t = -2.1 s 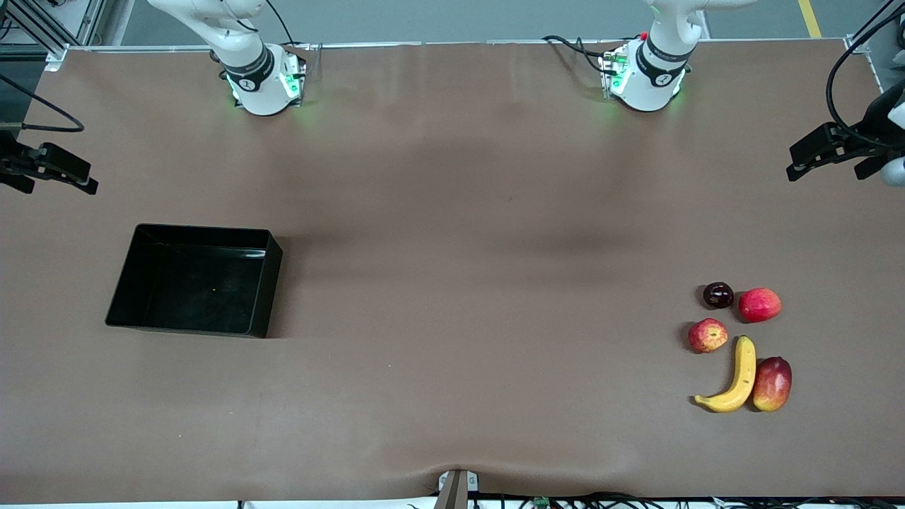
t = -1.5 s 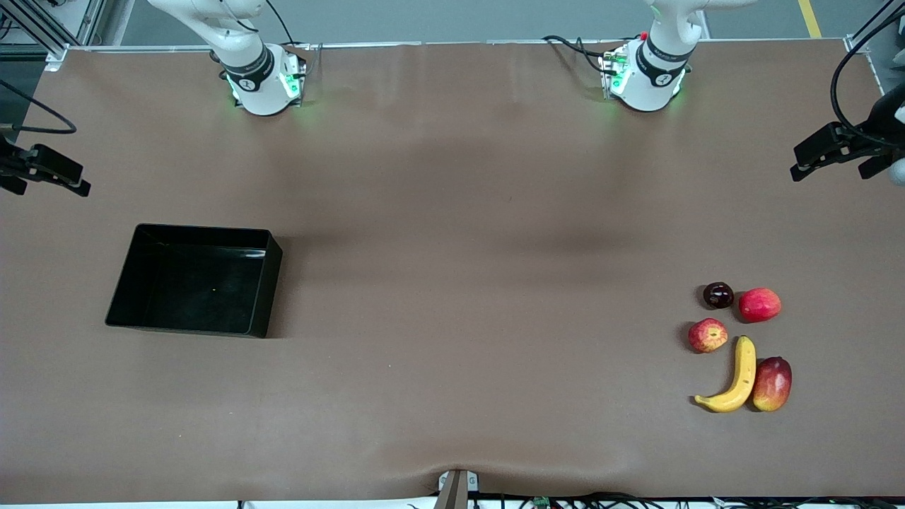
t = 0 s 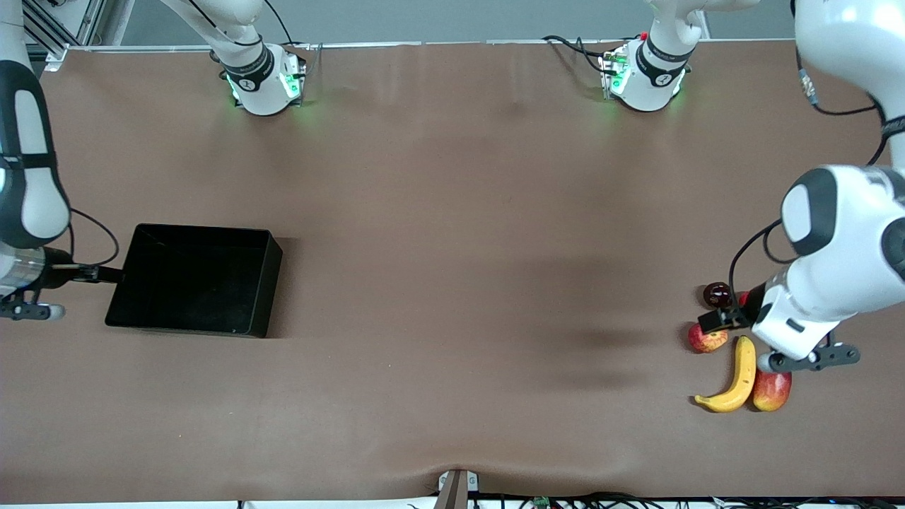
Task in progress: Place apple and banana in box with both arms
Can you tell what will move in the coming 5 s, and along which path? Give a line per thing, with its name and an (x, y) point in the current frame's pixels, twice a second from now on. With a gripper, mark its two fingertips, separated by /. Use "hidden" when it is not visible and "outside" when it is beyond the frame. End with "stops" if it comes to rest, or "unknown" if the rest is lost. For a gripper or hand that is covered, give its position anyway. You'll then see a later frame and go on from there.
black box: (195, 280) (195, 280) (197, 279) (215, 280) (292, 287) (410, 286) (482, 284) (486, 290) stops
red-yellow apple: (707, 335) (707, 335) (707, 335) (707, 335) (707, 335) (707, 335) (714, 344) (695, 336) (624, 316) (539, 292) hidden
robot's left gripper: (704, 331)/(751, 325) (698, 358)/(743, 354) (701, 360)/(744, 358) (690, 354)/(731, 352) (690, 342)/(731, 339) (691, 333)/(725, 330) (701, 340)/(730, 338) (690, 328)/(725, 329) (591, 301)/(624, 300) (510, 281)/(540, 282) (507, 283)/(534, 282)
robot's right gripper: (89, 277)/(127, 279) (117, 271)/(136, 271) (134, 269)/(136, 269) (142, 271)/(144, 271) (226, 277)/(228, 277) (339, 269)/(341, 269) (413, 268)/(416, 268) (416, 277)/(423, 277) (351, 288)/(388, 291) (225, 263)/(272, 272) (117, 214)/(176, 215)

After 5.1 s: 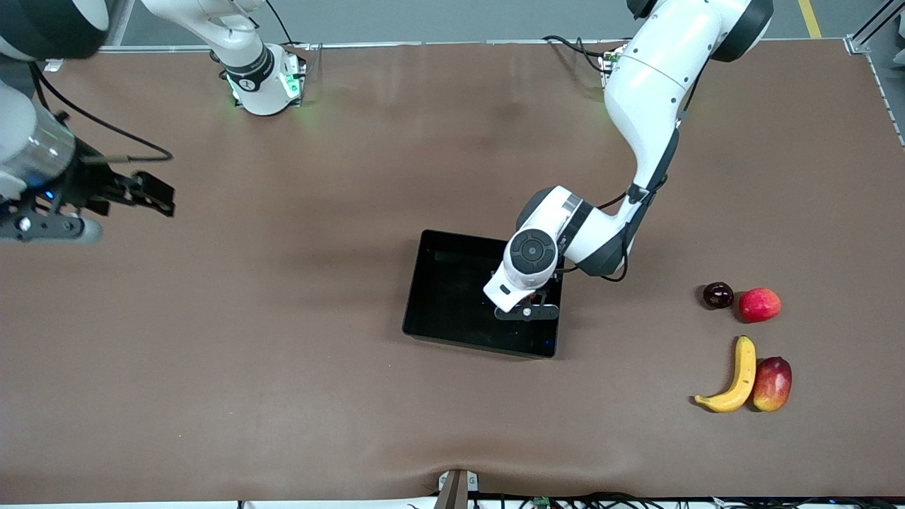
yellow banana: (734, 380) (734, 380) (734, 380) (734, 380) (734, 380) (734, 380) (734, 380) (732, 379) (727, 376) (695, 372) (643, 351)
robot's left gripper: (507, 283)/(534, 282) (505, 294)/(545, 292) (579, 316)/(624, 309) (638, 334)/(684, 341) (682, 349)/(727, 369) (705, 368)/(741, 399) (716, 373)/(750, 404) (716, 379)/(744, 406) (724, 390)/(737, 403) (687, 390)/(701, 404) (630, 365)/(647, 375)
robot's right gripper: (110, 210)/(170, 210) (48, 193)/(109, 189) (34, 189)/(96, 184) stops

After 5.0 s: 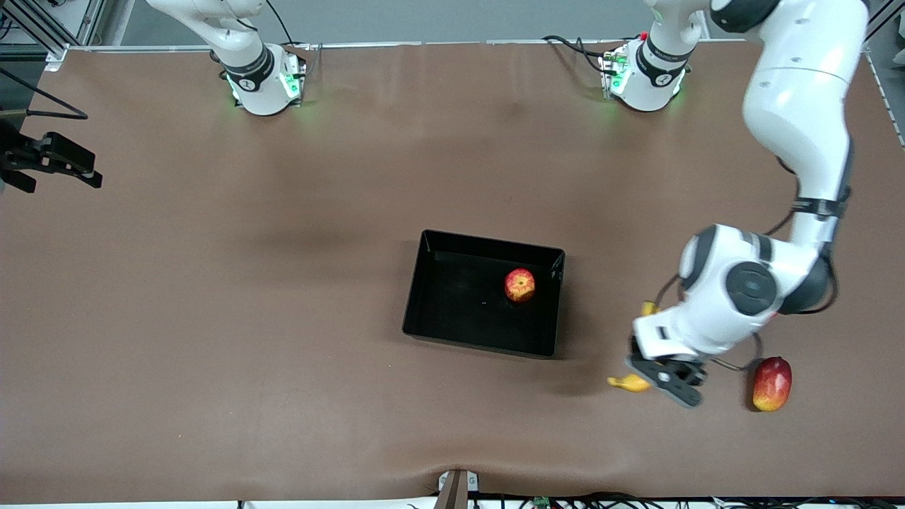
yellow banana: (646, 352) (561, 323) (488, 298) (478, 298) (471, 296) stops
robot's left gripper: (635, 366)/(651, 377) (521, 325)/(538, 332) (479, 307)/(495, 313) (469, 306)/(484, 312) (465, 305)/(480, 312) (471, 314)/(510, 326) (597, 332)/(649, 332) (716, 294)/(775, 288) (744, 239)/(805, 236) (736, 197)/(798, 196) (734, 183)/(794, 184)

